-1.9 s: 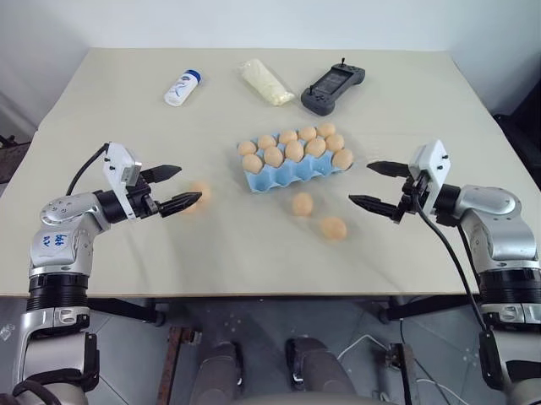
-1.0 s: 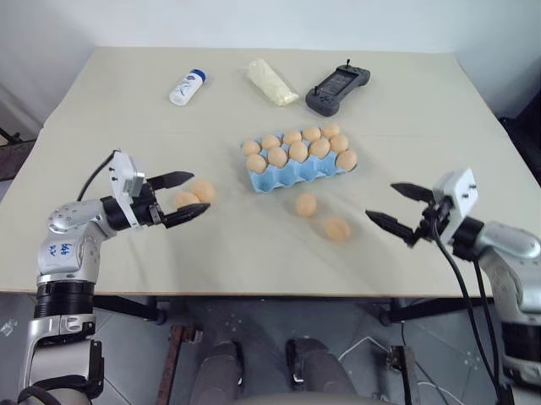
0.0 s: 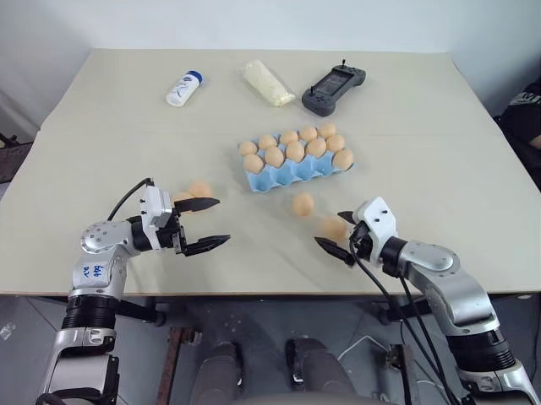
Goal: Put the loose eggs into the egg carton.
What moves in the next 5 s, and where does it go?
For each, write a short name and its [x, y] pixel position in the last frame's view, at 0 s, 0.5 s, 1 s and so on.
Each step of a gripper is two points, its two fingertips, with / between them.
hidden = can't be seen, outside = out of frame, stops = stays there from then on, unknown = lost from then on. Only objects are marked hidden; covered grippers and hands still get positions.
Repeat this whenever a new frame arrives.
brown egg: [333, 228] [336, 221] [325, 143] [323, 157] [323, 161] stops
brown egg: [303, 203] [303, 203] [303, 203] [301, 203] [301, 204] [303, 204] [304, 204] [303, 204] [307, 181] [307, 140] [304, 146]
left gripper: [221, 201]/[231, 236] [221, 198]/[232, 234] [225, 191]/[237, 225] [226, 186]/[239, 221] [222, 188]/[237, 222] [218, 192]/[234, 225] [213, 195]/[232, 227] [218, 212]/[234, 245] [220, 215]/[235, 248] [223, 211]/[237, 244] [221, 203]/[238, 236]
right gripper: [337, 213]/[314, 238] [343, 213]/[323, 225] [333, 142]/[313, 149] [323, 143]/[304, 154] [322, 155]/[302, 170] [323, 170]/[301, 190] [324, 185]/[301, 210] [309, 189]/[290, 209] [314, 174]/[295, 188] [315, 134]/[295, 145] [315, 130]/[292, 145]

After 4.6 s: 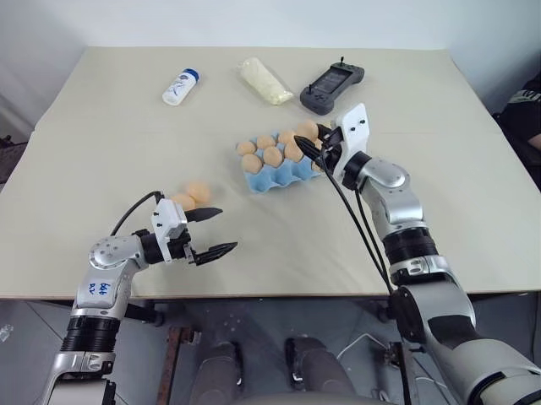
brown egg: [307, 131] [304, 150] [301, 170] [301, 170] [302, 170] [303, 170] [305, 170] [307, 170] [311, 170] [309, 170] [307, 169]
brown egg: [183, 203] [183, 203] [183, 203] [183, 203] [183, 203] [183, 203] [197, 180] [210, 156] [245, 134] [291, 150] [287, 173]
left gripper: [223, 210]/[238, 243] [221, 201]/[238, 234] [219, 192]/[238, 224] [198, 188]/[223, 213] [176, 190]/[207, 207] [164, 192]/[198, 202] [181, 169]/[213, 181] [199, 146]/[228, 159] [237, 125]/[263, 138] [283, 142]/[305, 155] [281, 139]/[303, 160]
right gripper: [314, 125]/[294, 136] [315, 131]/[292, 148] [315, 137]/[290, 159] [317, 144]/[300, 173] [317, 163]/[309, 195] [316, 178]/[316, 213] [317, 176]/[317, 212] [319, 174]/[317, 210] [322, 170]/[320, 208] [333, 173]/[326, 209] [339, 161]/[328, 197]

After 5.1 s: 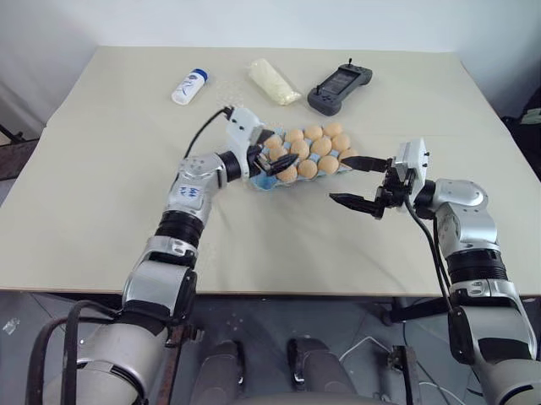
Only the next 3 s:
brown egg: hidden hidden [201, 193] [198, 193] [197, 192] [227, 138] [259, 166]
left gripper: [275, 132]/[298, 154] [203, 181]/[230, 197] [152, 212]/[181, 224] [183, 172]/[211, 186] [198, 178]/[216, 187] [233, 124]/[249, 136] [261, 141]/[282, 157]
right gripper: [340, 161]/[329, 195] [337, 165]/[328, 197] [335, 168]/[327, 198] [333, 167]/[325, 198] [333, 171]/[326, 203] [336, 171]/[327, 203] [342, 178]/[331, 209]

